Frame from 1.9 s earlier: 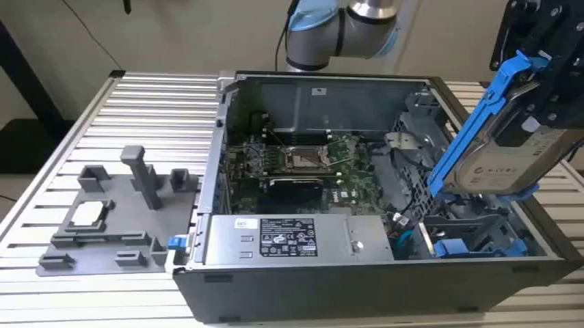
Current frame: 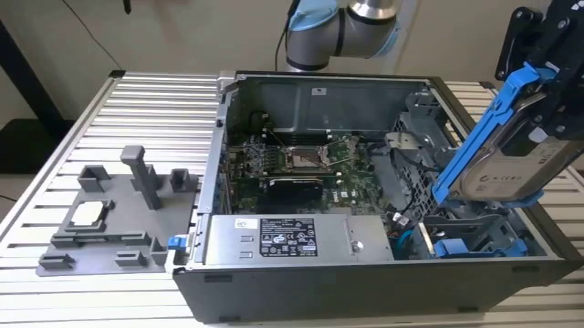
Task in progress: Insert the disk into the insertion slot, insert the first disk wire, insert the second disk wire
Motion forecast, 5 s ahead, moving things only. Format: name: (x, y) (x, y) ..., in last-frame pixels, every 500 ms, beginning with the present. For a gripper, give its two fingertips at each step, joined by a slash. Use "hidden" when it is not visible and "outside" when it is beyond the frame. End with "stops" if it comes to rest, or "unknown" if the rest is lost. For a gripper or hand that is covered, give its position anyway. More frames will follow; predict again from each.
hard disk in blue caddy: (520, 146) (518, 152) (516, 159) (513, 165) (511, 171) (508, 177) (504, 182) (502, 185) (500, 188) (498, 190) (495, 194)
gripper: (496, 138)/(510, 155) (499, 144)/(513, 161) (497, 150)/(511, 167) (494, 157)/(507, 174) (490, 163)/(503, 180) (487, 169)/(500, 186) (484, 175)/(496, 192) (482, 179)/(494, 196) (482, 182)/(494, 199) (482, 184)/(493, 201) (478, 186)/(489, 203)

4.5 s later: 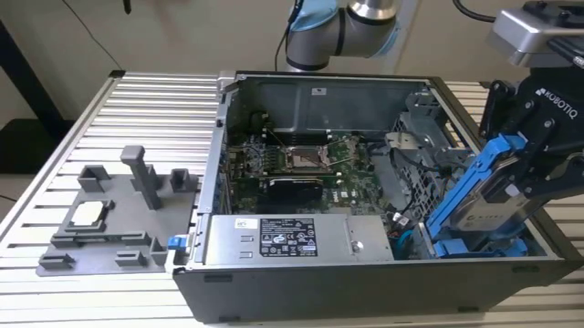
hard disk in blue caddy: (498, 190) (495, 194) (492, 197) (489, 201) (486, 205) (484, 208) (483, 209) (475, 222) (468, 235) (464, 241) (464, 241)
gripper: (482, 184)/(493, 201) (478, 186)/(489, 203) (474, 191)/(485, 207) (470, 195)/(480, 211) (466, 199)/(476, 215) (463, 203)/(473, 219) (463, 203)/(473, 219) (462, 202)/(473, 220) (459, 195)/(478, 226) (459, 193)/(480, 228) (466, 193)/(488, 227)

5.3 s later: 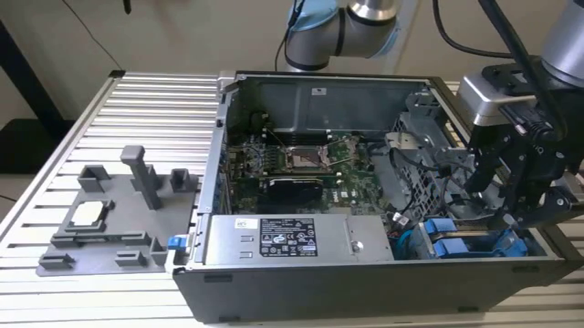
gripper: (473, 192)/(495, 226) (477, 191)/(499, 224) (481, 190)/(504, 223) (486, 189)/(510, 222) (489, 187)/(512, 219) (490, 184)/(514, 216) (490, 180)/(514, 212) (491, 179)/(515, 210) (494, 179)/(519, 210) (498, 180)/(524, 210) (499, 180)/(525, 211)

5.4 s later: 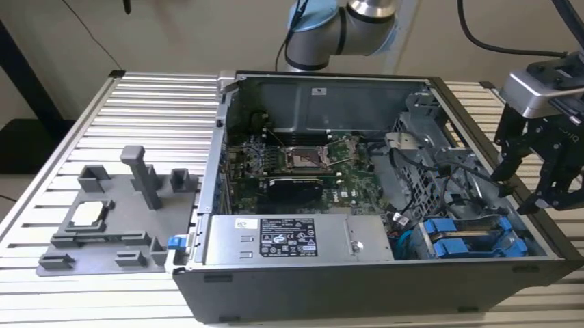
black disk wire: (476, 175) (476, 174) (475, 174) (474, 173) (474, 173) (474, 173) (472, 174) (470, 174) (468, 176) (466, 177) (464, 179)
gripper: (499, 180)/(525, 211) (501, 184)/(522, 208) (507, 192)/(514, 201) (508, 194)/(513, 199) (508, 194)/(513, 199) (508, 194)/(513, 199) (507, 194)/(512, 200) (501, 195)/(506, 201) (495, 198)/(500, 204) (492, 202)/(497, 208) (492, 204)/(497, 211)

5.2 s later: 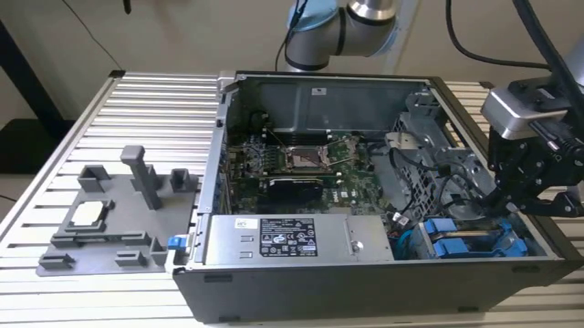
gripper: (493, 207)/(498, 213) (491, 209)/(495, 215) (488, 211)/(493, 218) (486, 213)/(490, 219) (485, 213)/(489, 220) (485, 213)/(489, 220) stops

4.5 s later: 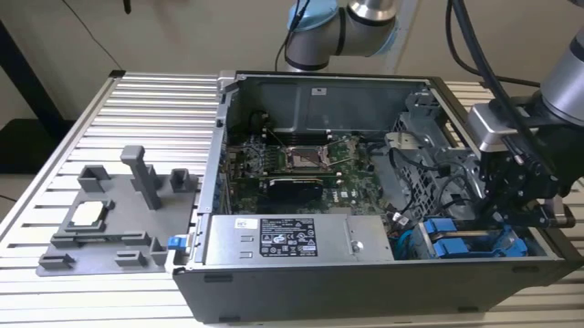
gripper: (483, 216)/(487, 222) (482, 217)/(486, 223) (482, 217)/(486, 223) (481, 214)/(487, 226) (486, 209)/(493, 221) (493, 201)/(501, 213) (503, 192)/(511, 204) (508, 187)/(516, 199) (506, 184)/(514, 196) (501, 178)/(509, 189) (496, 171)/(503, 182)

